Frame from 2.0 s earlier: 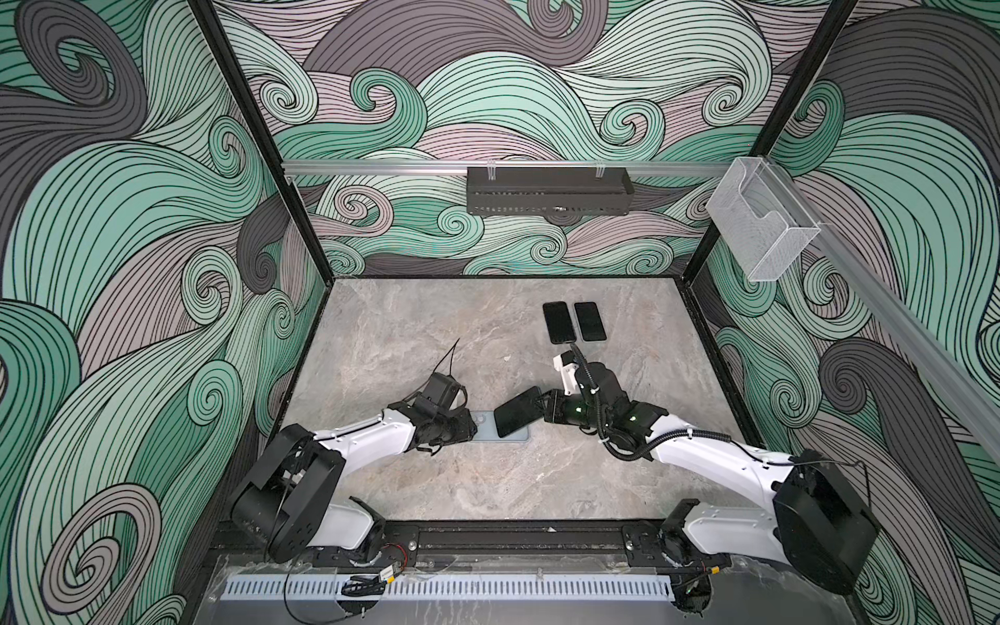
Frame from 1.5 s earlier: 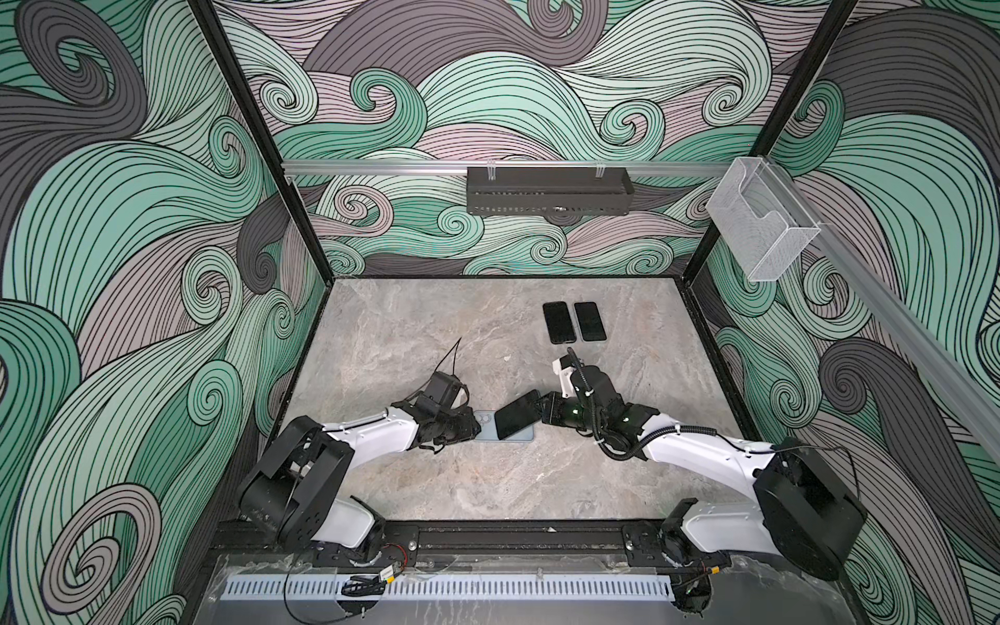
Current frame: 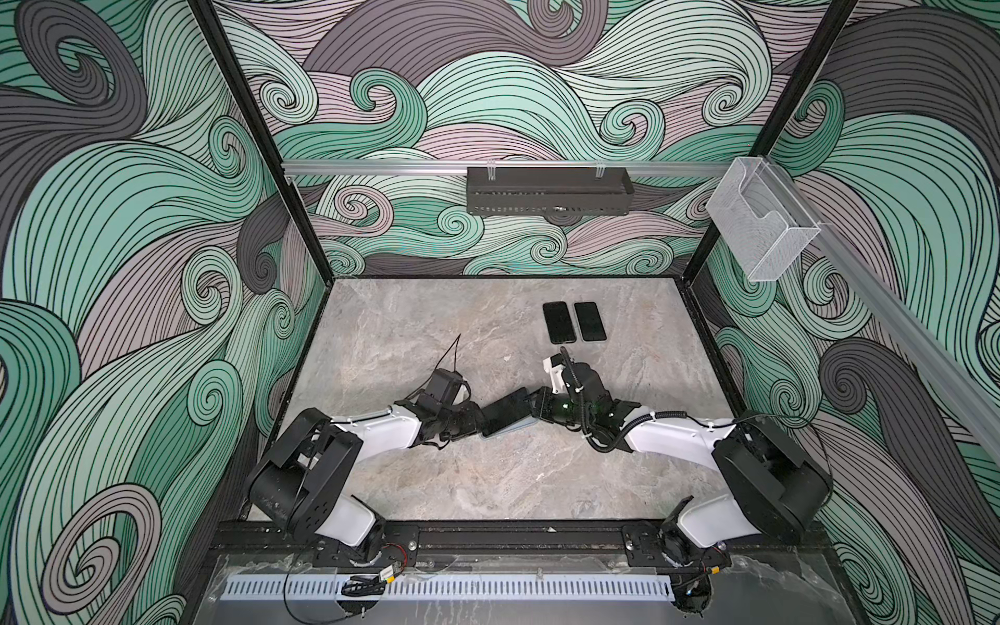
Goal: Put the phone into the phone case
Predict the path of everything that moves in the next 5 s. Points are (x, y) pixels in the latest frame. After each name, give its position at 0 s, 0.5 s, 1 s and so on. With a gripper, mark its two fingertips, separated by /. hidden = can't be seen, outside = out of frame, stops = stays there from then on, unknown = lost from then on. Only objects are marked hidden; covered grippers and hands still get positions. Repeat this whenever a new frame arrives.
robot's left gripper: (477, 428)/(490, 424) (474, 424)/(486, 419) (475, 412)/(487, 407) (475, 409)/(489, 403) (455, 433)/(471, 426) (463, 438)/(475, 433) (466, 437)/(476, 433) (470, 433)/(479, 430) stops
robot's right gripper: (520, 403)/(521, 403) (517, 402)/(519, 403) (518, 403)/(520, 403) (512, 407)/(513, 408) (511, 408)/(512, 409) (513, 413)/(517, 414) (515, 422)/(523, 423) (523, 427)/(532, 427) (531, 430)/(543, 429) stops

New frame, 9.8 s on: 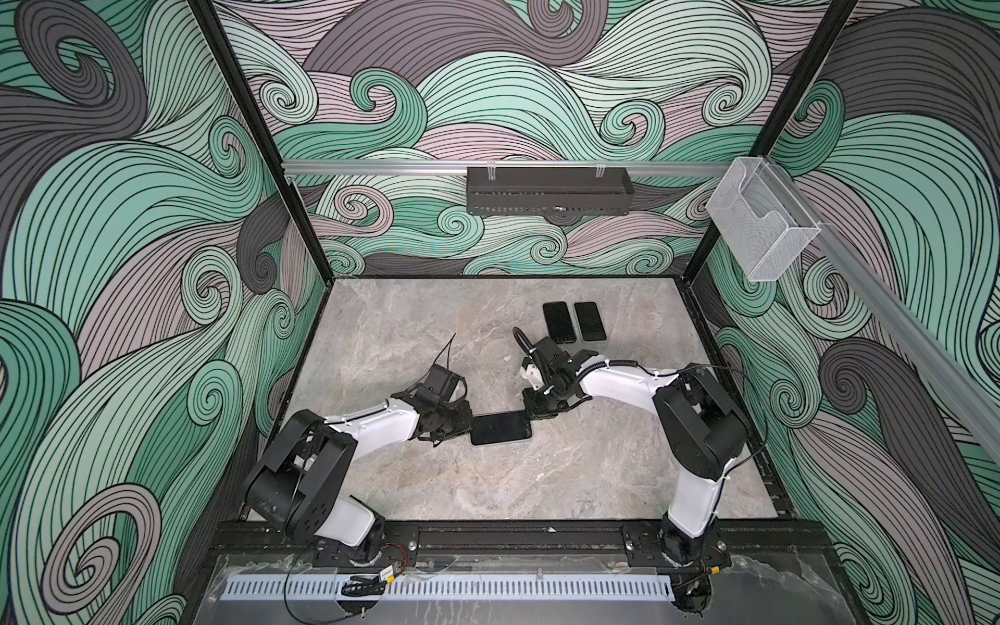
black smartphone: (500, 427) (500, 427) (500, 427) (500, 427) (500, 427) (500, 427) (500, 426) (499, 425) (499, 423) (512, 401) (550, 363)
light blue phone case: (500, 428) (500, 428) (500, 428) (500, 428) (500, 428) (500, 428) (500, 428) (499, 426) (499, 424) (512, 403) (550, 365)
robot's left gripper: (469, 428)/(474, 426) (469, 427)/(474, 426) (469, 427)/(474, 425) (463, 422)/(473, 418) (427, 426)/(450, 416) (409, 436)/(433, 423) stops
robot's right gripper: (525, 418)/(529, 418) (527, 419)/(530, 419) (527, 420)/(529, 420) (516, 407)/(523, 403) (507, 417)/(523, 389) (512, 439)/(516, 405) (507, 447)/(508, 413) (507, 445)/(508, 412) (499, 436)/(511, 412) (506, 420)/(526, 403) (536, 375)/(561, 365)

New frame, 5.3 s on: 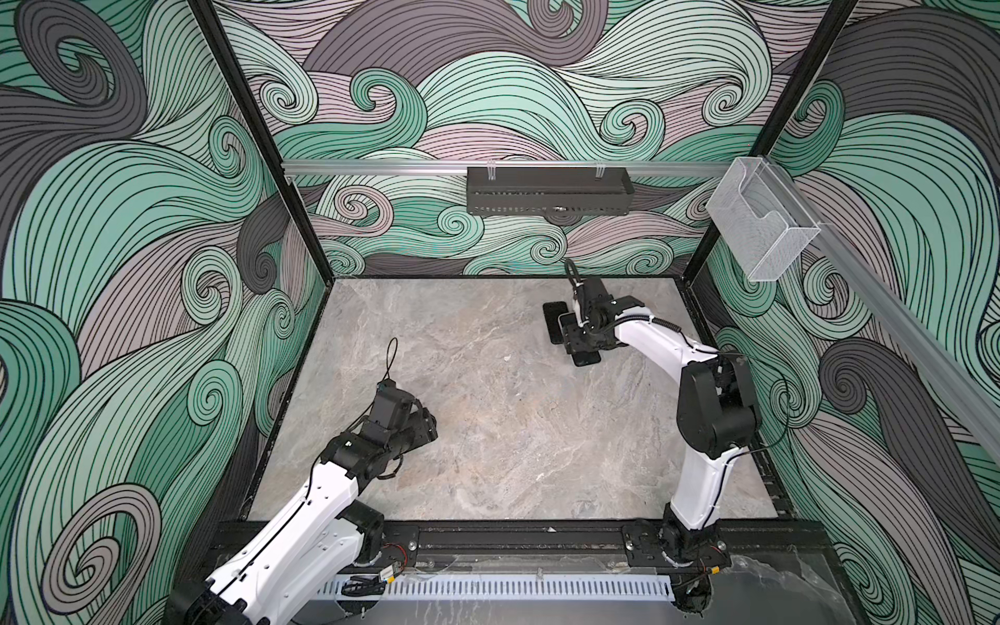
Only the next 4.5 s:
black smartphone: (580, 339) (602, 324) (615, 315) stops
light blue phone case: (580, 341) (602, 325) (615, 316) (619, 317) stops
robot's left gripper: (408, 432)/(434, 420) (408, 426)/(435, 415) (406, 426)/(434, 415) (406, 424)/(433, 413) (405, 425)/(434, 413) (391, 422)/(429, 407) (377, 401)/(417, 387) (346, 387)/(386, 372) (350, 378)/(390, 369) (356, 366)/(394, 359)
robot's right gripper: (568, 346)/(594, 343) (597, 320)/(623, 320) (604, 316)/(628, 316) (609, 318)/(633, 317) (612, 321)/(636, 321) (612, 324)/(635, 325) (610, 321)/(639, 322) (615, 312)/(650, 315) (617, 356)/(653, 358) (619, 355)/(655, 356)

